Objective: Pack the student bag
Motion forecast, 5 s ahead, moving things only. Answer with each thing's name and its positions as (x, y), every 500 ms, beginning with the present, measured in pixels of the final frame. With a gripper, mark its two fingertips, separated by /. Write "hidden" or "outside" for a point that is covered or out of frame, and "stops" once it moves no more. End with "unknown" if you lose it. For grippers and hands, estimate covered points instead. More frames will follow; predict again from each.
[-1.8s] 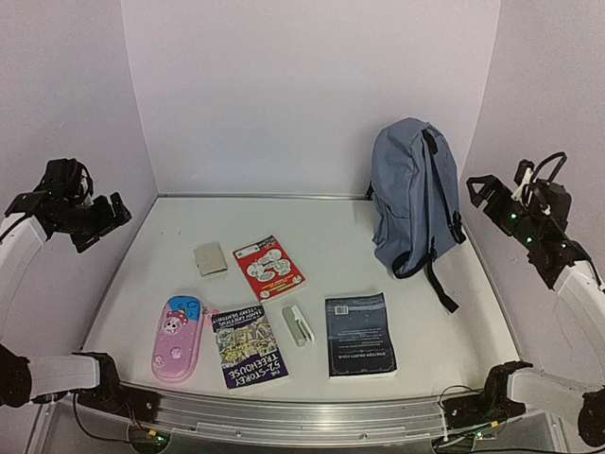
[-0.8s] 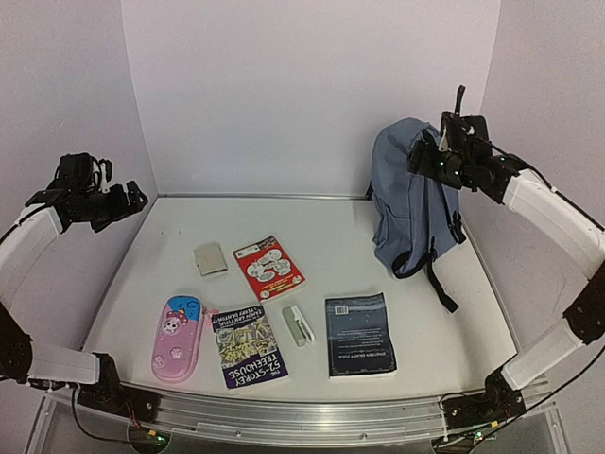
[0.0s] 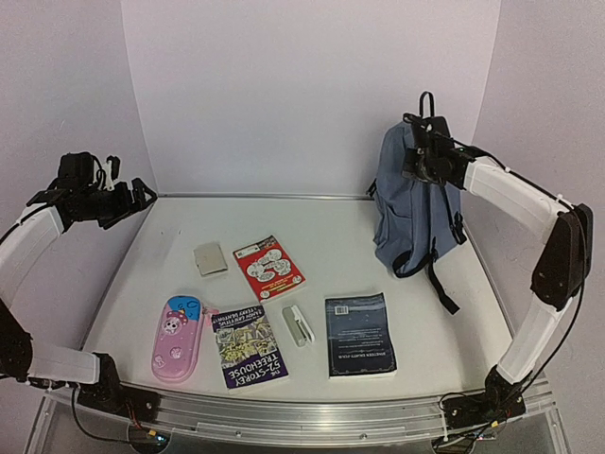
blue backpack: (417, 201) (381, 175) (344, 184) (358, 231) (358, 238) stops
robot's left gripper: (128, 211)/(156, 196) (138, 209)/(164, 197) (201, 209)/(220, 206) (287, 236)/(303, 242) (321, 246)/(330, 251) (332, 248)/(339, 251) (339, 250)/(343, 252) (339, 246)/(341, 246) (335, 238)/(340, 241) (330, 245)/(336, 248) (333, 246)/(333, 246)
robot's right gripper: (420, 167)/(421, 167) (407, 131)/(409, 131) (395, 140)/(395, 140) (388, 194)/(389, 194) (390, 197)/(390, 197) (390, 197)/(390, 197) (390, 197)/(390, 197) (389, 198)/(390, 197) (389, 197)/(390, 197) (389, 197)/(390, 197) (388, 195)/(405, 192)

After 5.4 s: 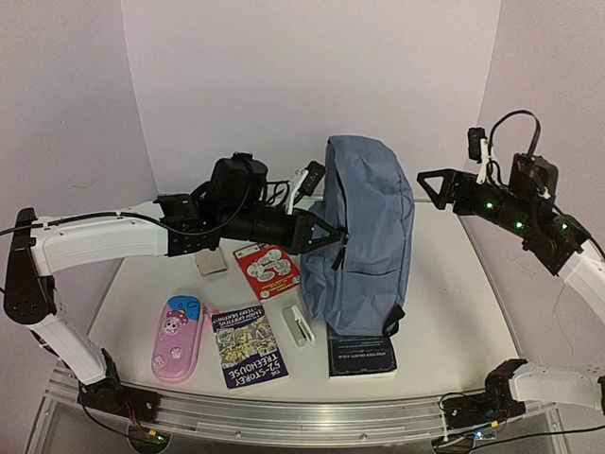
blue backpack: (359, 239) (355, 242) (355, 241) (355, 241) (352, 241) (352, 241) (351, 240) (349, 241) (347, 243) (345, 245) (345, 248)
robot's left gripper: (339, 237)/(339, 237) (344, 240)/(344, 240) (341, 242)/(342, 242) (342, 242)/(342, 242) (342, 241)/(343, 241) (333, 206)/(334, 206) (321, 167)/(322, 167) (304, 147)/(304, 147) (308, 166)/(308, 166) (300, 164)/(300, 164) (293, 152)/(293, 152)
robot's right gripper: (419, 177)/(446, 180) (393, 195)/(413, 192) (347, 245)/(378, 232) (331, 264)/(368, 253) (355, 258)/(357, 258) (357, 259)/(357, 259) (357, 258)/(357, 258) (349, 266)/(366, 261) (313, 197)/(356, 196) (311, 213)/(348, 210) (339, 217)/(340, 217)

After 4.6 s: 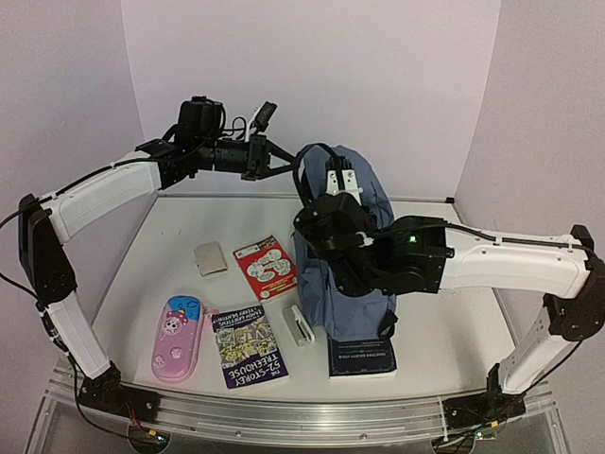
robot's left gripper: (299, 164)/(299, 164) (294, 150)/(294, 149) (286, 172)/(286, 172) (284, 211)/(285, 211) (287, 230)/(287, 229) (260, 223)/(272, 215) (254, 211)/(271, 198) (241, 186)/(260, 171) (246, 205)/(266, 190) (260, 241)/(265, 237) (264, 251)/(265, 250)
robot's right gripper: (317, 211)/(345, 210) (343, 217)/(344, 217) (363, 221)/(365, 221) (369, 222)/(370, 222) (367, 223)/(369, 223) (345, 222)/(387, 218) (339, 217)/(386, 213) (338, 215)/(385, 212) (344, 209)/(391, 209) (362, 217)/(371, 217) (391, 182)/(392, 182)

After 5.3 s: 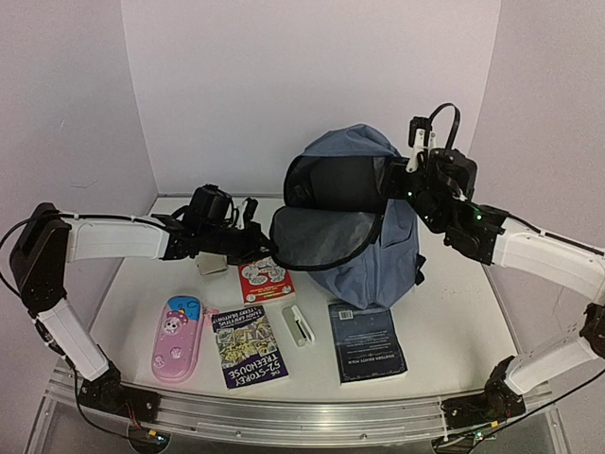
blue backpack: (350, 217) (352, 205) (353, 207) (353, 209) (351, 216) (349, 223) (349, 225) (347, 228) (347, 232) (351, 222) (355, 211)
robot's left gripper: (276, 251)/(277, 251) (300, 262)/(301, 262) (295, 275)/(309, 276) (288, 248)/(320, 252) (274, 226)/(310, 227) (279, 223)/(313, 223) (280, 212)/(312, 208) (274, 219)/(305, 221) (264, 231)/(295, 236) (274, 177)/(306, 187) (277, 157)/(308, 174)
robot's right gripper: (390, 159)/(391, 159) (404, 155)/(404, 155) (390, 156)/(406, 161) (393, 165)/(414, 169) (400, 174)/(424, 179) (397, 190)/(420, 196) (401, 214)/(422, 222) (400, 232)/(422, 242) (394, 239)/(414, 249) (397, 211)/(398, 212) (396, 183)/(397, 184)

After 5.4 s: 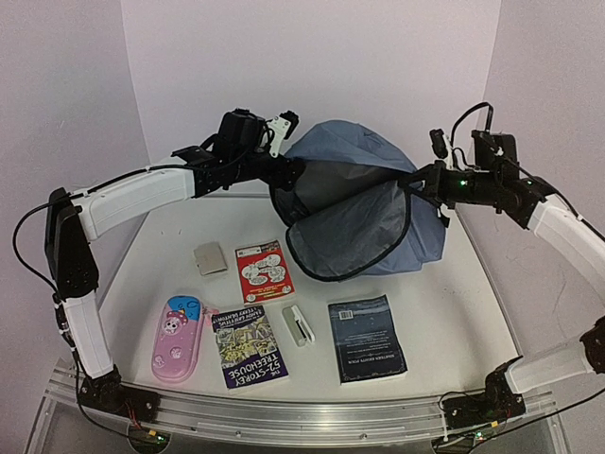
blue backpack: (359, 202) (352, 209) (343, 218) (325, 244) (320, 248) (321, 247) (323, 246) (323, 243) (349, 236) (357, 241) (357, 241)
robot's left gripper: (273, 154)/(303, 170) (301, 184)/(302, 184) (281, 225)/(282, 225) (267, 265)/(267, 264) (265, 272)/(265, 271) (271, 266)/(272, 266) (273, 263)/(273, 263) (262, 260)/(262, 260) (287, 247)/(287, 246) (260, 252)/(285, 244) (232, 249)/(260, 240)
robot's right gripper: (401, 183)/(402, 183) (394, 159)/(395, 160) (361, 159)/(389, 170) (359, 174)/(390, 182) (290, 230)/(315, 228) (275, 269)/(293, 260) (278, 268)/(283, 265) (337, 221)/(338, 221) (402, 236)/(403, 236) (401, 234)/(415, 244) (402, 223)/(429, 241)

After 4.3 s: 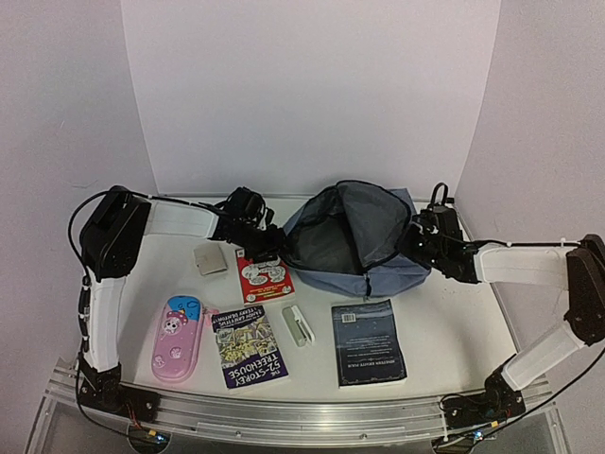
dark blue book: (368, 343) (368, 343) (368, 343) (368, 343) (360, 342) (353, 342) (354, 341) (356, 342) (356, 343) stops
robot's left gripper: (276, 258)/(292, 251) (239, 235)/(267, 227) (246, 275)/(275, 265) (275, 314)/(302, 305) (310, 326)/(337, 317) (308, 327)/(335, 319) (304, 319)/(333, 309) (310, 318)/(337, 305) (318, 335)/(343, 324) (318, 343)/(344, 332) (322, 343)/(344, 334)
robot's right gripper: (402, 239)/(403, 240) (407, 223)/(430, 241) (390, 253)/(415, 268) (393, 326)/(418, 339) (381, 333)/(398, 343) (379, 336)/(382, 338) (384, 335)/(386, 337) (386, 333)/(387, 335) (385, 338)/(386, 340) (385, 338)/(386, 339) (380, 339)/(385, 345)

